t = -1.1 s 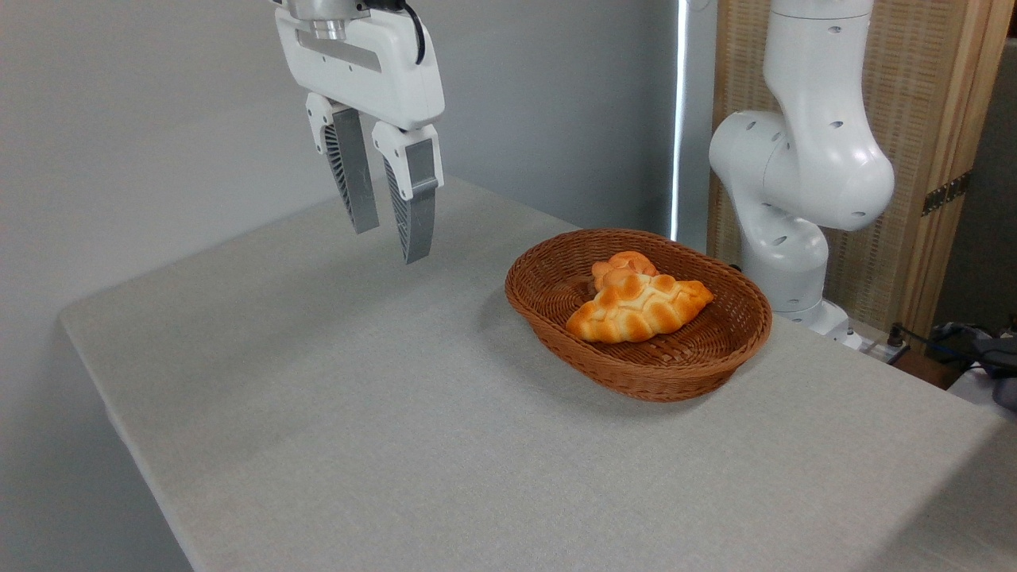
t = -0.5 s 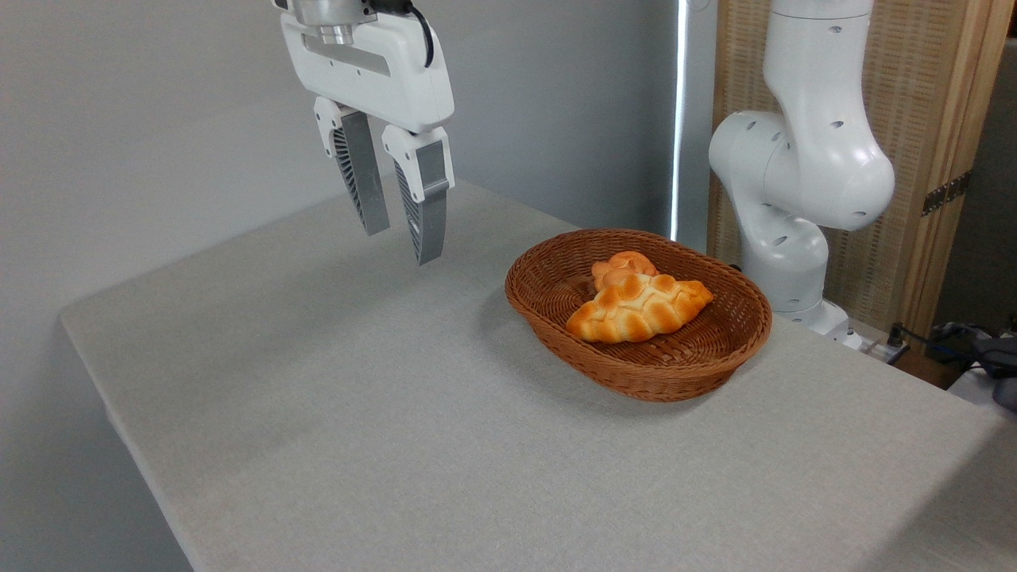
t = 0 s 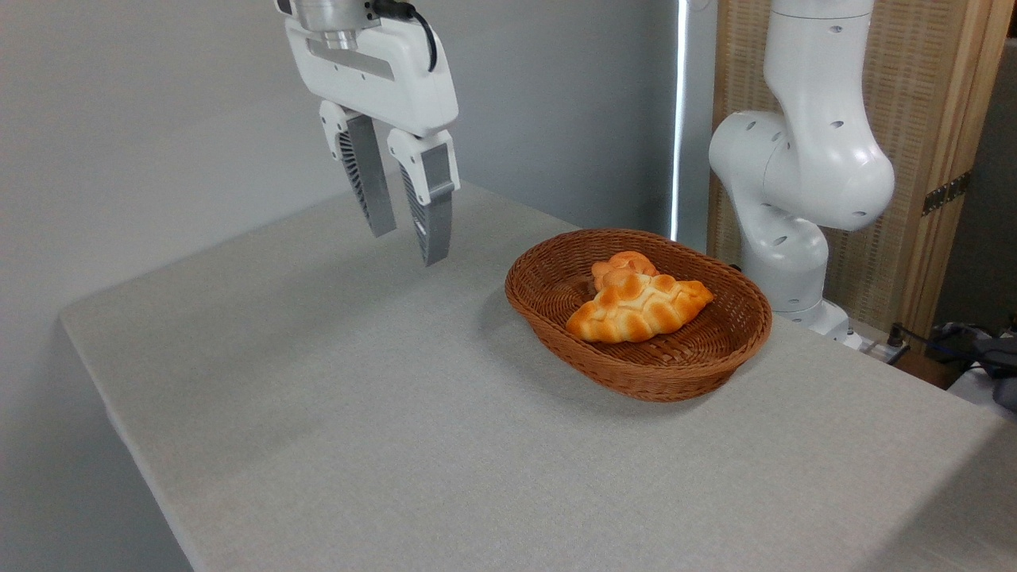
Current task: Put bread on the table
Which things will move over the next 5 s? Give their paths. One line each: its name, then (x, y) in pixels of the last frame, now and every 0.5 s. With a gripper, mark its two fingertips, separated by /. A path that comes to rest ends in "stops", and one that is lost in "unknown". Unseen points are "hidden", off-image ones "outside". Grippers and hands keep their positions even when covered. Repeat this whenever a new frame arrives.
golden croissant: (637, 310) (637, 310) (637, 310) (637, 310) (637, 310) (637, 310) (637, 310) (637, 310) (634, 309) (622, 303) (597, 291)
robot gripper: (385, 232)/(435, 262) (452, 221)/(503, 250) (534, 221)/(584, 251) (592, 239)/(640, 267) (617, 264)/(664, 291) (613, 291)/(658, 318) (613, 297)/(657, 327) (617, 298)/(652, 323) (619, 299)/(642, 316) (605, 292)/(628, 308) (579, 275)/(603, 291)

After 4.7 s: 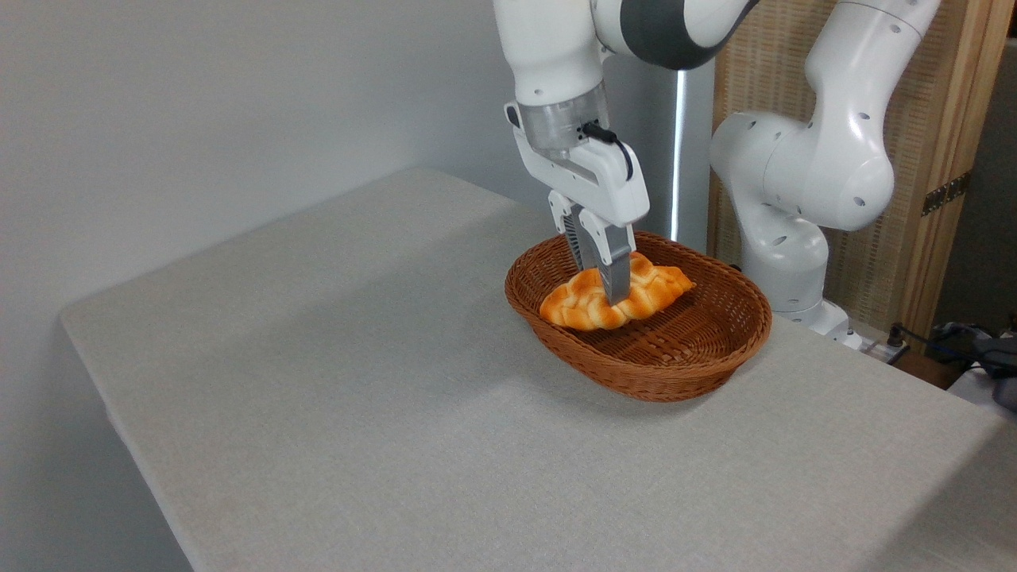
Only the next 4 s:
golden croissant: (615, 297) (585, 288) (543, 319) (501, 351) (459, 383) stops
robot gripper: (594, 286)/(618, 302) (569, 267)/(593, 284) (521, 283)/(547, 302) (472, 299)/(502, 320) (424, 315)/(456, 338) (330, 259)/(374, 288) (315, 237)/(367, 267) (337, 237)/(399, 264) (338, 240)/(400, 267)

